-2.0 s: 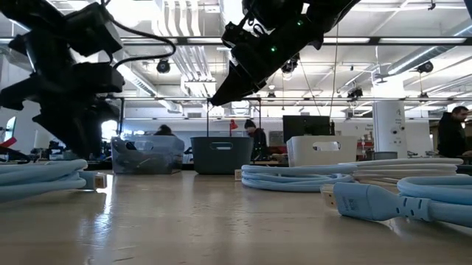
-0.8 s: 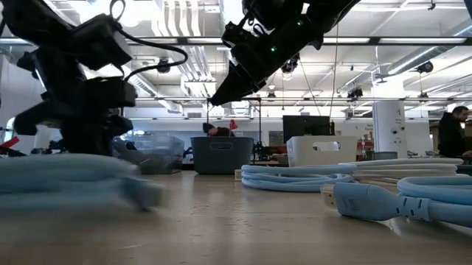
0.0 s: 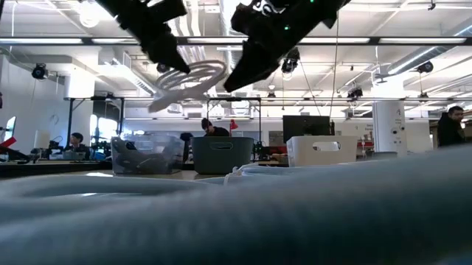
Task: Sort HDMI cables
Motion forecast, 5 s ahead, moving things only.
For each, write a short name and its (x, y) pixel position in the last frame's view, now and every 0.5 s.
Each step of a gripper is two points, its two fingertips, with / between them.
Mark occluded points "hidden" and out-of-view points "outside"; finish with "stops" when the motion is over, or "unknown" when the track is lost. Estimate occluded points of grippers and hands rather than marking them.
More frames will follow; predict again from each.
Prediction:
white coiled HDMI cable: (189, 83) (213, 99) (217, 136) hidden hidden hidden hidden hidden hidden hidden hidden
robot's left gripper: (187, 72)/(187, 72) (213, 84)/(213, 85) (205, 132)/(206, 133) (202, 117)/(205, 122) (211, 95)/(213, 95) (207, 99)/(210, 99) (208, 98)/(211, 98) (208, 98)/(211, 98) (208, 98)/(211, 98) (208, 98)/(211, 98) (219, 92)/(220, 91)
robot's right gripper: (225, 89)/(227, 91) (264, 115)/(263, 117) (263, 114)/(262, 116) (272, 119)/(272, 121) (327, 147)/(330, 148) (362, 154)/(373, 156) (358, 156)/(365, 162) (371, 169)/(374, 172) (369, 184)/(369, 182) (361, 181)/(361, 179) (313, 133)/(313, 133)

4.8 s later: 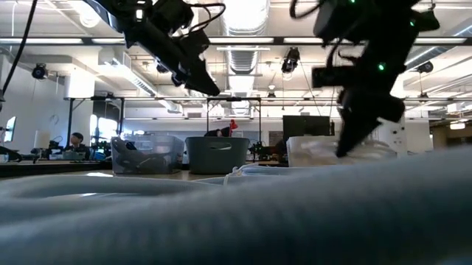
white coiled HDMI cable: (344, 153) (288, 121) (264, 111) (260, 118) (255, 120) (251, 121) (243, 113) (232, 97) (222, 81) (217, 88) (216, 110)
robot's left gripper: (215, 96)/(217, 94) (228, 84)/(223, 84) (236, 75)/(233, 79) (244, 92)/(240, 98) (247, 106)/(245, 110) (246, 108)/(245, 109) (245, 86)/(245, 86) (222, 84)/(222, 84) (211, 46)/(211, 46) (216, 100)/(216, 100) (222, 119)/(224, 122)
robot's right gripper: (339, 156)/(339, 156) (268, 100)/(268, 100) (257, 104)/(257, 104) (254, 102)/(254, 102) (251, 98)/(251, 98) (257, 105)/(258, 105) (264, 112)/(266, 111) stops

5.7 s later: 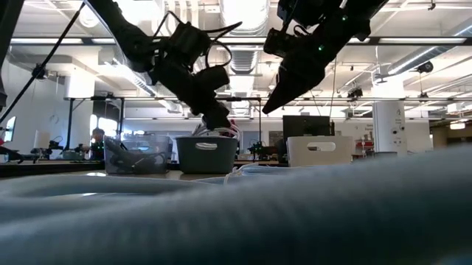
white coiled HDMI cable: (215, 141) (209, 149) stops
light blue coiled HDMI cable: (296, 178) (296, 178) (296, 178) (296, 178) (298, 171) (291, 142) (290, 122) (307, 112) (315, 125) (319, 141) (319, 148)
robot's left gripper: (222, 119)/(227, 126) (228, 123)/(232, 130) (231, 115)/(236, 123) (242, 96)/(244, 98) (231, 90)/(232, 89) (229, 92)/(230, 91) (229, 92)/(230, 91) (229, 92)/(230, 91) (229, 92)/(230, 91) (229, 92)/(230, 91) (233, 84)/(228, 76)
robot's right gripper: (264, 113)/(264, 113) (267, 116)/(263, 120) (269, 130)/(265, 133) (282, 146)/(280, 148) (288, 182)/(283, 180) (290, 173)/(288, 173) (275, 107)/(276, 105) (319, 91)/(322, 89) (334, 120)/(338, 117) (330, 127)/(338, 122) (329, 127)/(338, 121)

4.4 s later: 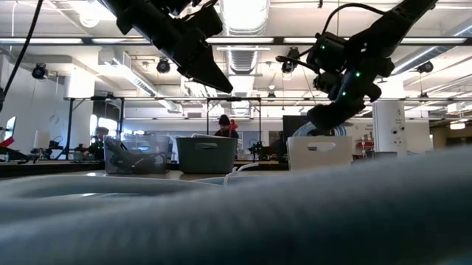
light blue coiled HDMI cable: (236, 213) (236, 213) (236, 213) (236, 213) (236, 213) (236, 213) (236, 213) (247, 186) (257, 152) (257, 125) (262, 114)
light blue coiled HDMI cable: (319, 140) (319, 147) (319, 154) (319, 154) (319, 154) (319, 154) (319, 154) hidden hidden (319, 154) (319, 154)
robot's left gripper: (229, 92)/(230, 91) (232, 90)/(231, 86) (226, 90)/(209, 74) (224, 79)/(202, 57) (228, 76)/(208, 53) (256, 95)/(241, 63) (255, 213)/(247, 209) (253, 224)/(252, 226) (253, 118)/(255, 120) (247, 92)/(249, 94) (251, 78)/(255, 80)
robot's right gripper: (330, 126)/(338, 122) (329, 127)/(339, 121) (328, 127)/(338, 121) (325, 131)/(334, 125) (316, 126)/(325, 121) (303, 122)/(311, 118) (281, 108)/(280, 114) (297, 79)/(289, 89) (293, 92)/(285, 103) (271, 88)/(269, 100) (267, 98)/(267, 102)

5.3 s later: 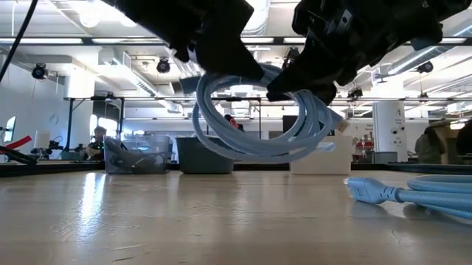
light blue coiled HDMI cable: (263, 113) (251, 119) (305, 94) (317, 129) (316, 141) (316, 146) (316, 146) (316, 146) hidden hidden hidden
robot's left gripper: (256, 68)/(261, 71) (255, 60)/(265, 67) (254, 61)/(267, 66) (255, 61)/(268, 66) (254, 62)/(268, 65) (254, 62)/(268, 65) (278, 64)/(295, 56) (349, 106)/(371, 93) (351, 176)/(357, 191) (378, 191)/(375, 220) (357, 215)/(355, 233)
robot's right gripper: (266, 97)/(266, 100) (259, 104)/(261, 105) (311, 80)/(314, 80) (323, 116)/(326, 116) (315, 135)/(321, 135) (314, 123)/(324, 122) (293, 108)/(300, 108) (285, 106)/(290, 109) stops

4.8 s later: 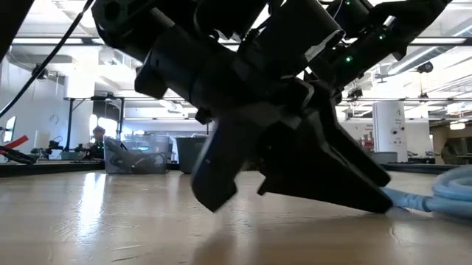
light blue coiled HDMI cable: (454, 193) (412, 191) (370, 189) (370, 189) (367, 188) (362, 187) (347, 161) (318, 102) (318, 100) (326, 113) (328, 126)
robot's left gripper: (369, 215)/(368, 242) (314, 194)/(311, 199) (265, 127)/(263, 128) (241, 99)/(240, 100) (229, 102)/(227, 103) (229, 101)/(227, 102) (229, 101)/(227, 102) (235, 97)/(233, 98) (243, 90)/(241, 91) (239, 96)/(237, 97) (250, 100)/(248, 102)
robot's right gripper: (287, 108)/(291, 111) (287, 109)/(291, 112) (319, 107)/(312, 117) (348, 162)/(336, 169) (342, 185)/(328, 187) (325, 188)/(318, 188) (315, 175)/(315, 175) (310, 95)/(310, 95) (333, 79)/(333, 79) (343, 107)/(343, 107) (344, 118)/(345, 117)

